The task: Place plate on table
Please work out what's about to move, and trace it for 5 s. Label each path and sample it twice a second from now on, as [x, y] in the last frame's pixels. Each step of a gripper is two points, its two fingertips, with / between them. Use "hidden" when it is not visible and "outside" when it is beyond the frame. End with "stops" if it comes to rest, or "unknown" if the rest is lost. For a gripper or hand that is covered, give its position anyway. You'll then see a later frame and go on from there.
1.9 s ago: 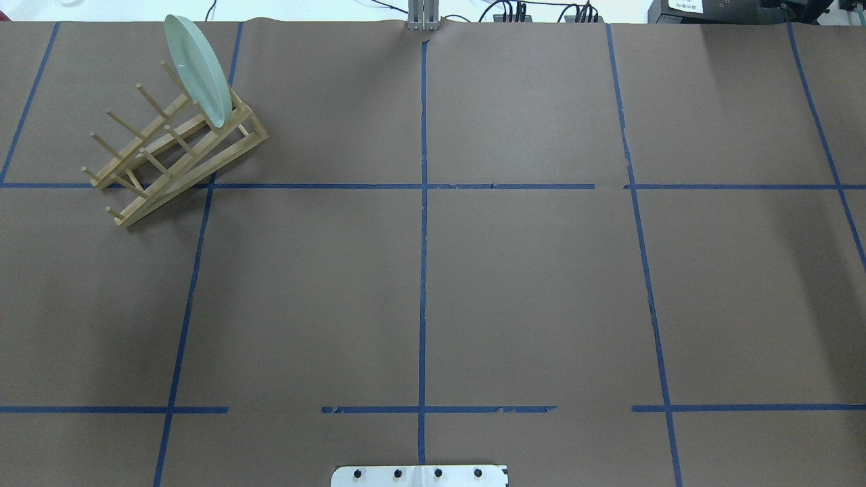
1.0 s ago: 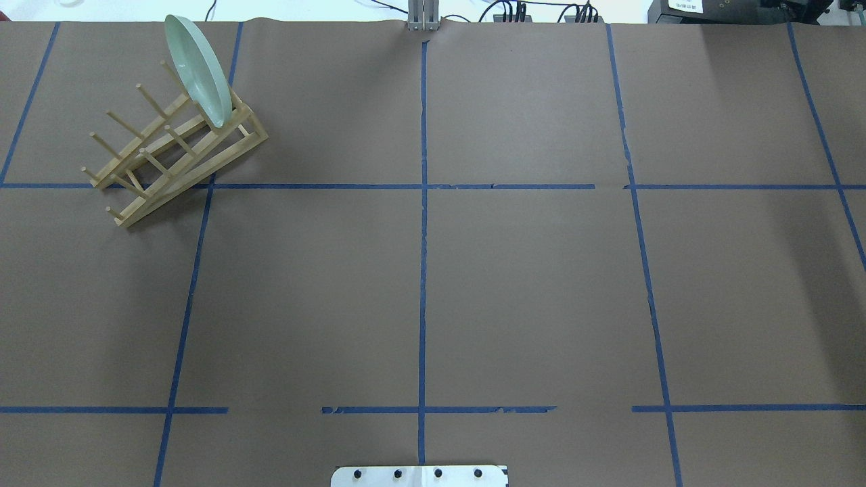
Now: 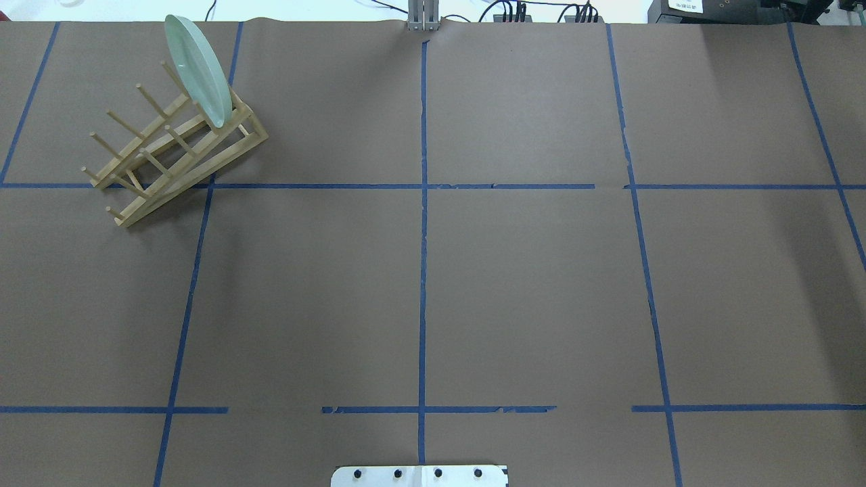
pale green plate: [199, 70] [199, 70] [199, 70] [199, 70] [203, 70] [204, 70] [200, 68] [177, 54] [144, 29] [153, 54] [204, 128]
robot's left gripper: outside [94, 13]/outside [169, 40]/outside [211, 48]/[235, 11] [215, 48]/[234, 19] [212, 45]/[226, 25] [210, 41]/[212, 38] [182, 19]/[183, 17] outside outside [254, 112]/[256, 111]

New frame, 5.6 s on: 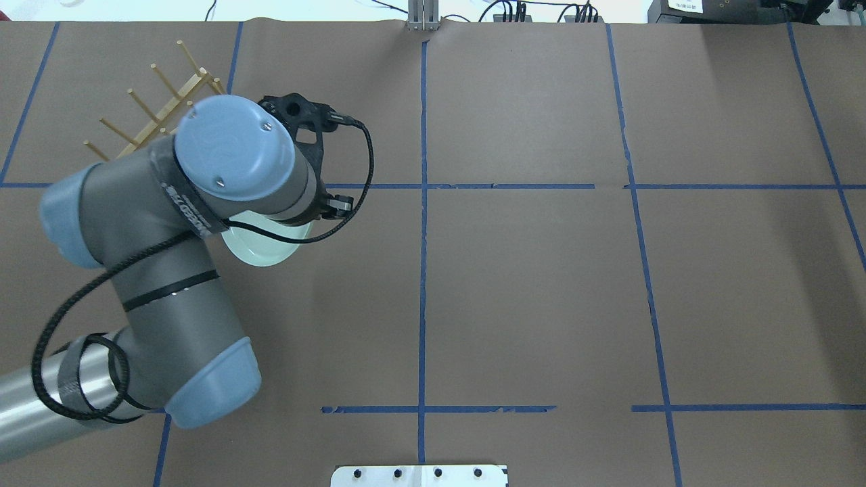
pale green plate: [267, 218] [280, 226] [281, 229] [294, 245] stops
robot's left gripper: [317, 214]/[319, 214] [330, 262]/[332, 262] [326, 261]/[328, 263] [317, 253]/[339, 266] [306, 222]/[356, 249] [223, 106]/[284, 123] [20, 14]/[86, 37] outside outside outside outside

